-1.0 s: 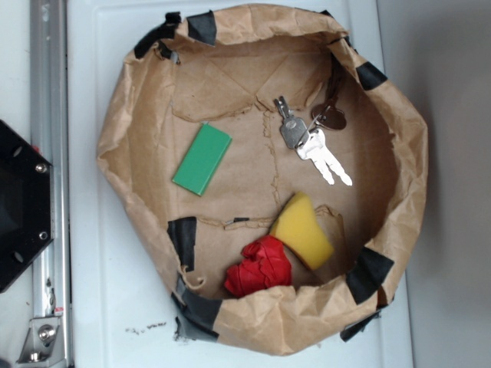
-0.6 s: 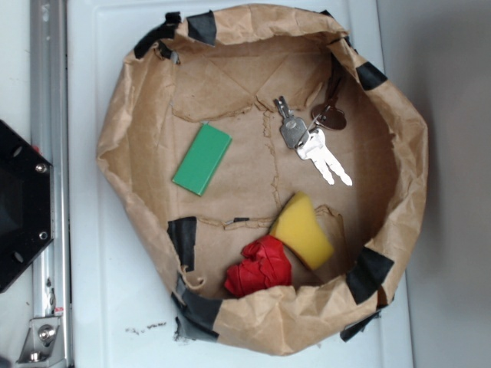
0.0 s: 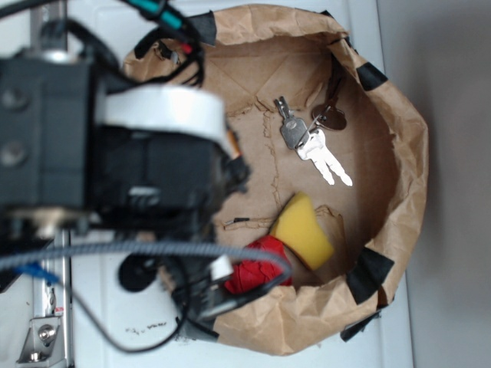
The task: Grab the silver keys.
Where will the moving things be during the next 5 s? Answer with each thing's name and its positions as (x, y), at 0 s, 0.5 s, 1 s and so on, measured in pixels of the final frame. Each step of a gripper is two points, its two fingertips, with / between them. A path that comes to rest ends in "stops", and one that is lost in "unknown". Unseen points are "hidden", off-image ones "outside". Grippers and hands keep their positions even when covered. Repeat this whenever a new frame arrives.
robot's right gripper: (167, 156)/(198, 245) (210, 118)/(263, 189) (212, 116)/(266, 187) (274, 140)/(315, 201) (275, 113)/(319, 166) (268, 94)/(315, 144) (278, 100)/(325, 147) (286, 108)/(318, 137) (293, 115)/(307, 128) (296, 116)/(309, 128) (285, 123)/(297, 137)

